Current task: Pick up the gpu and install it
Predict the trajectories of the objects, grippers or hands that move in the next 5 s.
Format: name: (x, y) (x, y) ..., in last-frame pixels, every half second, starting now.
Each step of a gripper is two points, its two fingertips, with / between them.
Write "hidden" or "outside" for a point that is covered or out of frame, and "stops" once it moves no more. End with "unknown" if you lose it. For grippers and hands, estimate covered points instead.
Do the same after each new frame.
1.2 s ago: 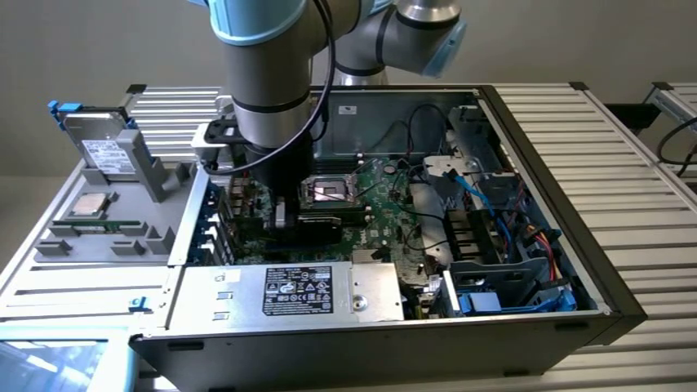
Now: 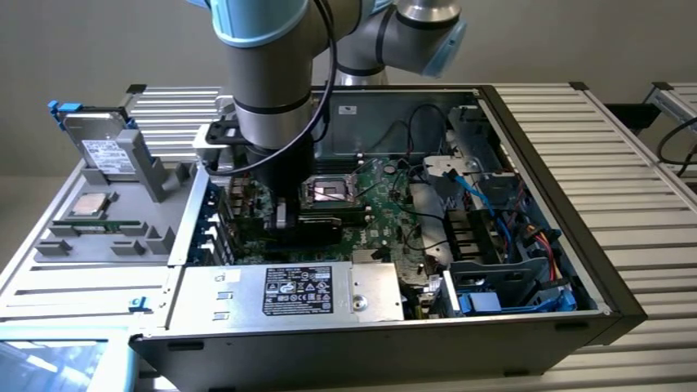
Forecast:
gripper: (294, 230)/(293, 241) (294, 230)/(293, 241) (294, 230)/(293, 241) (295, 228)/(293, 243) (294, 222)/(293, 241) (293, 212)/(291, 231) (291, 201)/(289, 220) (290, 197)/(288, 216) (290, 197)/(288, 216) (290, 197)/(288, 215) (290, 203)/(289, 209)

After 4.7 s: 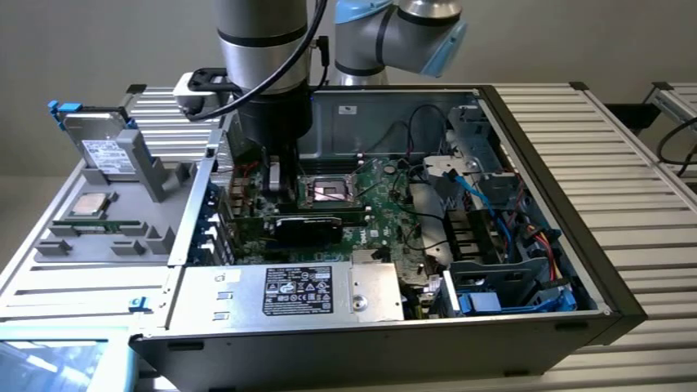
gripper: (290, 201)/(289, 211) (289, 205)/(289, 207) (282, 207)/(281, 209) (282, 210)/(282, 211) (282, 213)/(282, 214) (283, 217)/(282, 218) (283, 219)/(283, 220) (282, 214)/(282, 215) (292, 213)/(292, 214) (302, 214)/(302, 215) (303, 218)/(303, 219)

